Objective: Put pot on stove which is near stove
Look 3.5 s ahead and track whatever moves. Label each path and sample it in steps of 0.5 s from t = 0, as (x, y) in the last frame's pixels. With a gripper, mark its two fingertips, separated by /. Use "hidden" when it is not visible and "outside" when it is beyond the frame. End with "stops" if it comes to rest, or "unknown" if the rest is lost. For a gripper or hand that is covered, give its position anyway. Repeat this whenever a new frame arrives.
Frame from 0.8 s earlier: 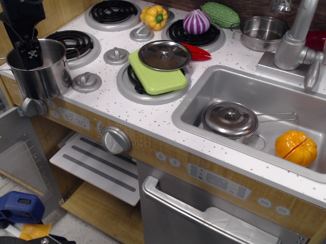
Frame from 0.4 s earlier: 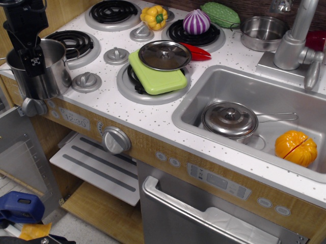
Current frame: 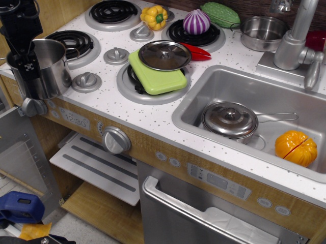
tall steel pot with two handles: (40, 69) (40, 69) (41, 67) (43, 62) (45, 56) (48, 51) (50, 41) (51, 34)
black robot gripper: (32, 79)/(35, 59) (30, 83)/(33, 63) (31, 85)/(34, 67) (36, 82)/(38, 68) (41, 80)/(42, 70) (44, 75)/(44, 69) (40, 62)/(42, 57) (37, 52)/(40, 48)

